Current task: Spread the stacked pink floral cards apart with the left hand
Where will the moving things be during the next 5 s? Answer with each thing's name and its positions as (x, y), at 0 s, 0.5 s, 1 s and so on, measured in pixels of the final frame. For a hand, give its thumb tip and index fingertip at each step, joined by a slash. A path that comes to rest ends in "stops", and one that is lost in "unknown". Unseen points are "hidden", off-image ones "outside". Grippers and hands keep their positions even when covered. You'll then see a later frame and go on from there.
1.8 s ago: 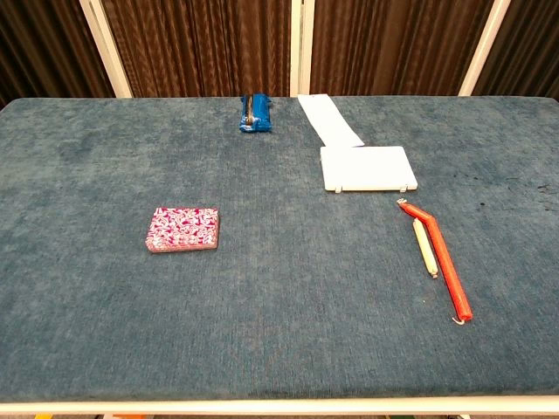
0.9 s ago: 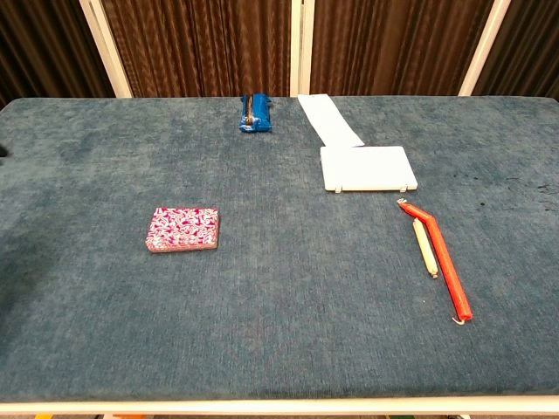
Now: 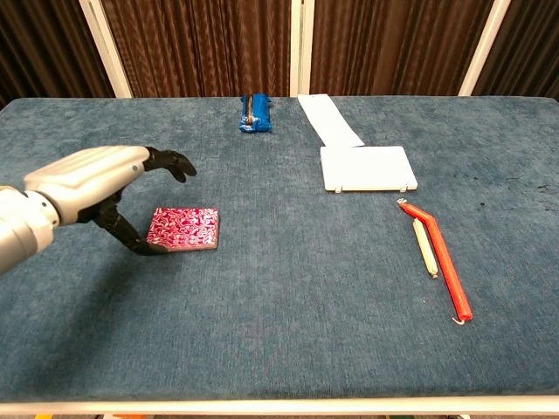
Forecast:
pink floral card packet: (183, 227) (183, 227) (183, 227) (183, 227) (184, 227) (185, 227) (186, 223) (157, 193) (111, 177) (110, 193) (112, 197)
left robot hand: (168, 250)/(196, 174) (173, 254)/(198, 182) (177, 255)/(200, 189) (181, 254)/(201, 193) (183, 250)/(200, 198) (185, 247)/(199, 203) (186, 242)/(198, 202) (158, 213)/(166, 174) (111, 196)/(118, 160) (108, 205)/(115, 148) (139, 219)/(154, 155)

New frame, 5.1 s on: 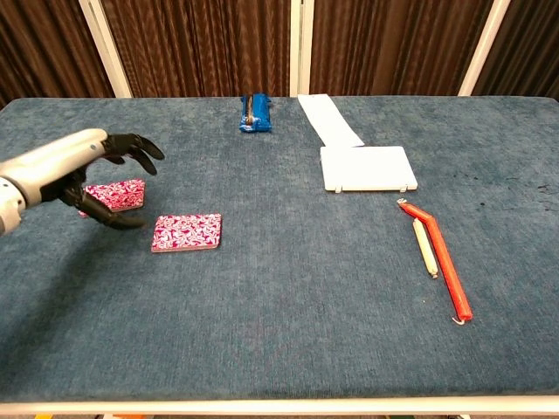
pink floral card packet: (187, 231) (187, 231) (187, 231) (187, 230) (189, 230) (188, 228) (189, 225) (197, 188) (207, 185) (210, 188) (210, 190)
left robot hand: (146, 223)/(163, 158) (184, 248)/(200, 182) (186, 250)/(198, 189) (185, 251)/(194, 194) (187, 249)/(194, 196) (186, 246)/(191, 196) (187, 242)/(190, 196) (196, 204)/(197, 159) (207, 199)/(206, 158) (209, 198)/(209, 147) (152, 184)/(154, 116)

